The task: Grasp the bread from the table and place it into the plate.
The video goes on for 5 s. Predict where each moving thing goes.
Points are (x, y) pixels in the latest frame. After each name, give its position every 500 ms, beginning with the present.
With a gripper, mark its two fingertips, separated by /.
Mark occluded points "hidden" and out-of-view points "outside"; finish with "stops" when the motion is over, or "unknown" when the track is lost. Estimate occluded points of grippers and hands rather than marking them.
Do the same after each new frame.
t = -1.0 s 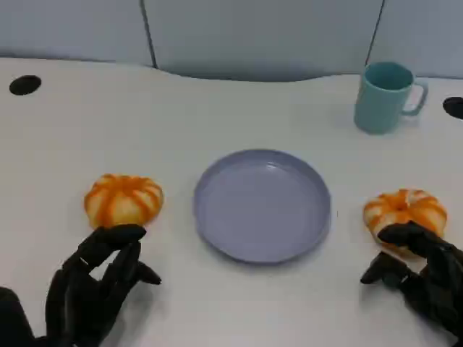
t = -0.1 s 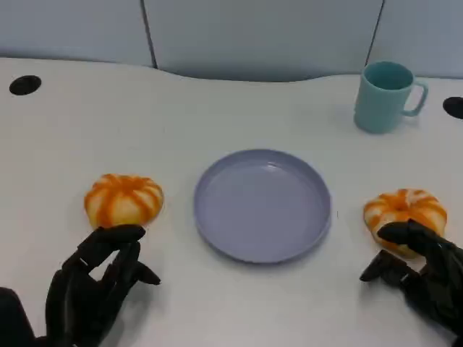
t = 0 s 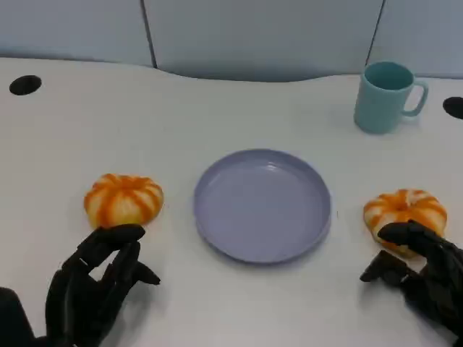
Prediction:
orange striped bread bun: (124, 202) (124, 202) (124, 202) (124, 202) (124, 202) (124, 202) (124, 202) (122, 205) (120, 208) (116, 207) (120, 168)
left gripper: (159, 282)/(144, 231) (166, 259)/(153, 207) (165, 243)/(161, 170) (148, 235)/(163, 152) (131, 230)/(147, 154) (129, 228)/(138, 168) (127, 226)/(130, 181) (126, 227)/(133, 186) (126, 228)/(136, 190) (123, 225)/(131, 188) (132, 189)/(133, 150)
right gripper: (361, 279)/(378, 233) (360, 279)/(377, 233) (359, 279)/(375, 233) (359, 279)/(374, 233) (358, 282)/(374, 236) (360, 284)/(376, 238) (362, 286)/(379, 240) (364, 290)/(383, 245) (367, 295)/(386, 249) (368, 288)/(389, 244) (367, 281)/(386, 236)

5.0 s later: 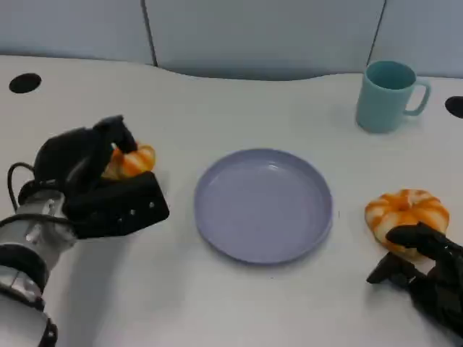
orange striped bread bun: (120, 168) (171, 145) (243, 158) (268, 176) (262, 199) (267, 223) stops
left gripper: (132, 189)/(133, 150) (176, 171)/(185, 132) (247, 185)/(259, 146) (273, 198)/(288, 164) (268, 211)/(286, 184) (264, 196)/(285, 152) (253, 172)/(266, 112) (212, 179)/(203, 125) (190, 225)/(161, 179) (171, 273)/(141, 230) (161, 275)/(133, 233)
right gripper: (367, 281)/(386, 236) (367, 280)/(384, 234) (362, 280)/(379, 235) (360, 281)/(377, 236) (359, 282)/(377, 237) (359, 283)/(375, 237) (358, 283)/(374, 237) (359, 283)/(375, 237) (357, 283)/(373, 237) (358, 285)/(373, 238) (359, 291)/(371, 243)

